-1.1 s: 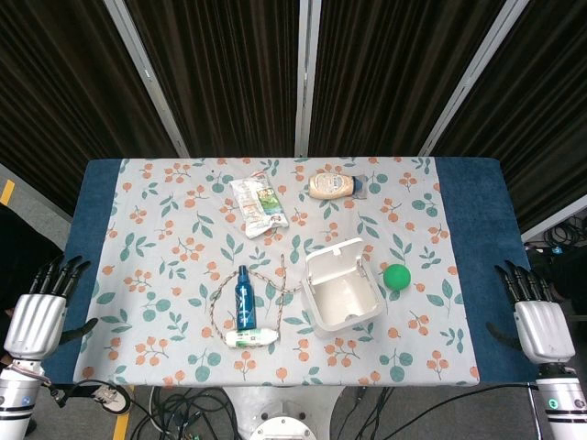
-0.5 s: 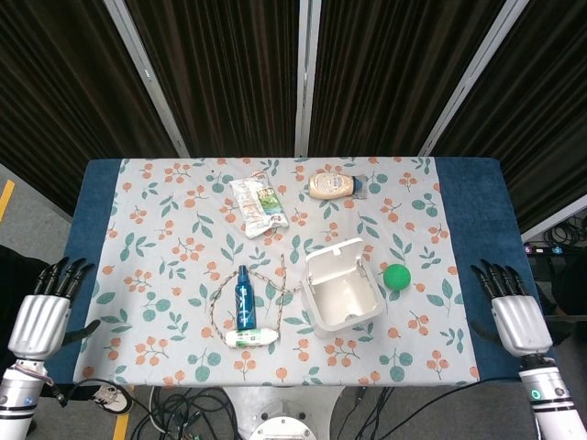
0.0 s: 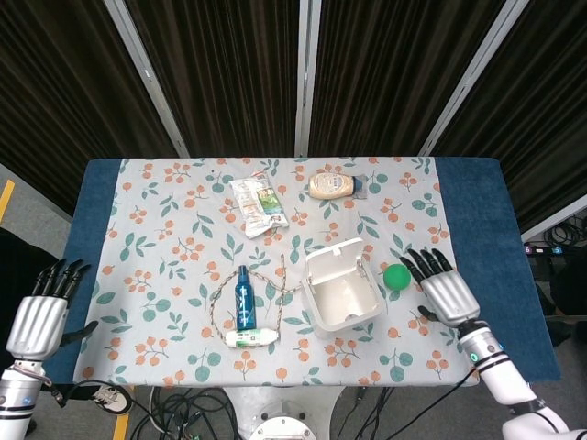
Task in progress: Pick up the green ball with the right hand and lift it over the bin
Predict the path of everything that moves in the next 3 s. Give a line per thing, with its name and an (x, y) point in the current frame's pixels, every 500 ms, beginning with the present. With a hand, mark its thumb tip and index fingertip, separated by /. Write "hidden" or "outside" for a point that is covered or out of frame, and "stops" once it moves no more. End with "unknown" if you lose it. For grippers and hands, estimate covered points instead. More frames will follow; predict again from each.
green ball: (396, 277) (396, 277) (397, 278) (402, 279) (411, 273) (378, 294) (357, 298)
right hand: (419, 307)/(401, 258) (404, 300)/(387, 255) (401, 295)/(385, 256) (403, 293)/(391, 262) (410, 290)/(398, 255) (380, 309)/(362, 275) (361, 315)/(338, 277)

